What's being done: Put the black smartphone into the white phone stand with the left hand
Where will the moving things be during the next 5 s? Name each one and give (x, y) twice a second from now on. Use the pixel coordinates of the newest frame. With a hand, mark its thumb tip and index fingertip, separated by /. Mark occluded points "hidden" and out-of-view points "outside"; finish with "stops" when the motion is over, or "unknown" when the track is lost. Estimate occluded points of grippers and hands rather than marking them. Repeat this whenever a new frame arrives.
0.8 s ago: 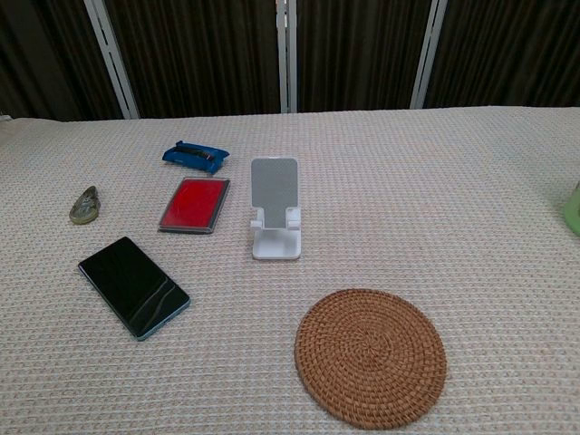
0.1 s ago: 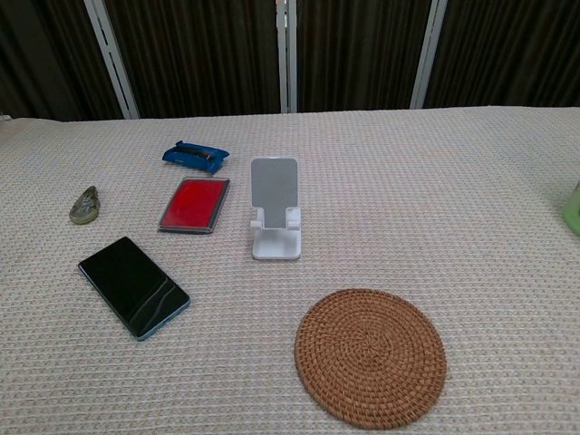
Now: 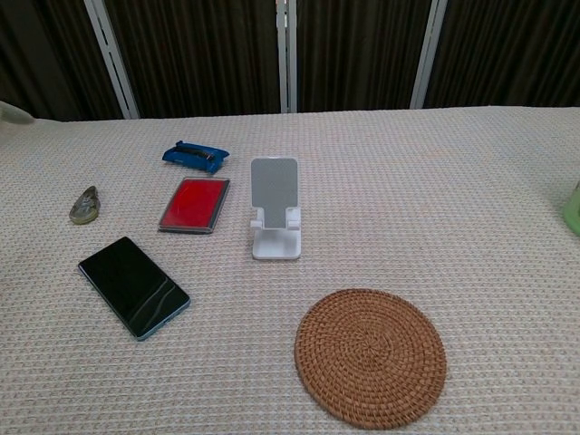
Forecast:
black smartphone: (134, 287) (134, 287) (134, 287) (134, 288) (140, 254) (179, 183) (242, 134) (267, 147) (270, 157) (268, 162) (267, 164)
silver five-fingered robot hand: outside (81, 301)/(146, 251) (94, 307)/(160, 261) (106, 312)/(167, 270) (115, 279)/(172, 239) (152, 205)/(211, 172) (211, 149)/(278, 139) (235, 162)/(306, 171) (238, 173)/(308, 183) (232, 175)/(314, 186) (227, 172)/(327, 184)

